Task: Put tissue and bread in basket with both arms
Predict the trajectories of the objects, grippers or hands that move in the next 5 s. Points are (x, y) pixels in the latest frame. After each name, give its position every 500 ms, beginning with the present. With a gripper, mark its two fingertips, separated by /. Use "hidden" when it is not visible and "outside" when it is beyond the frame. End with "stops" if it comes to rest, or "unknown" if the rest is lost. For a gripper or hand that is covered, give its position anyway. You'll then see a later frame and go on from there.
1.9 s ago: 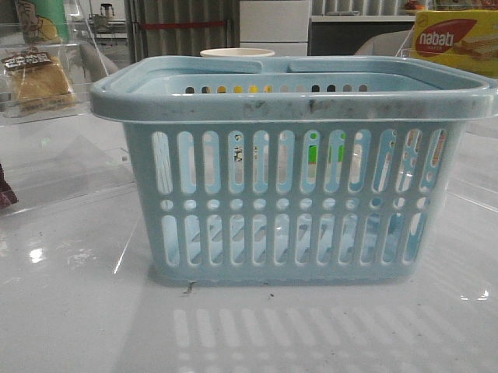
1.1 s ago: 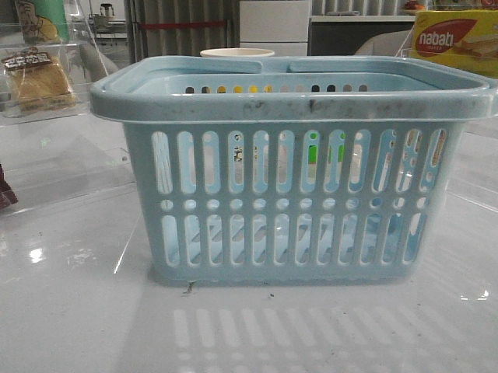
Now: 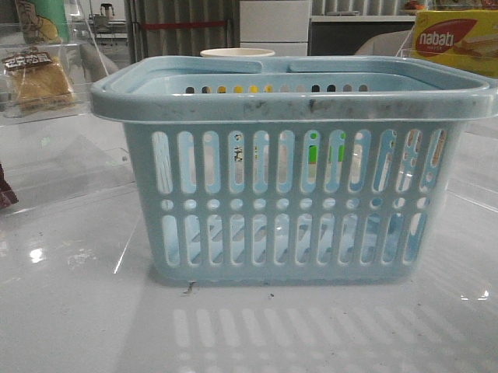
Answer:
black tissue pack: hidden hidden hidden hidden hidden hidden hidden hidden (321, 67) (348, 239) (345, 241)
right gripper: outside outside outside outside outside outside outside outside (313, 75)/(342, 72) (300, 77)/(359, 71) outside

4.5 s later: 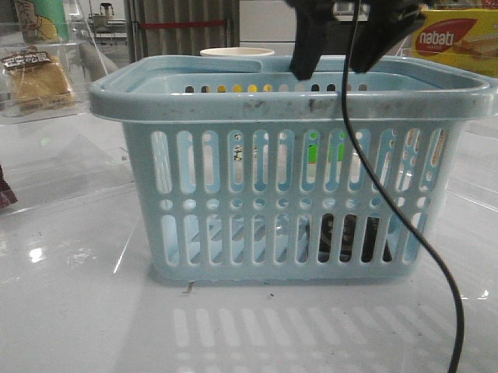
bread in clear wrapper: (38, 81) (38, 81) (38, 81) (38, 81) (41, 81) (43, 80) (44, 73) (40, 54) (88, 11) (237, 1) (263, 90)
left gripper: outside outside outside outside outside outside (33, 70)/(48, 72) (20, 55)/(38, 43) outside outside (254, 122)/(274, 115)

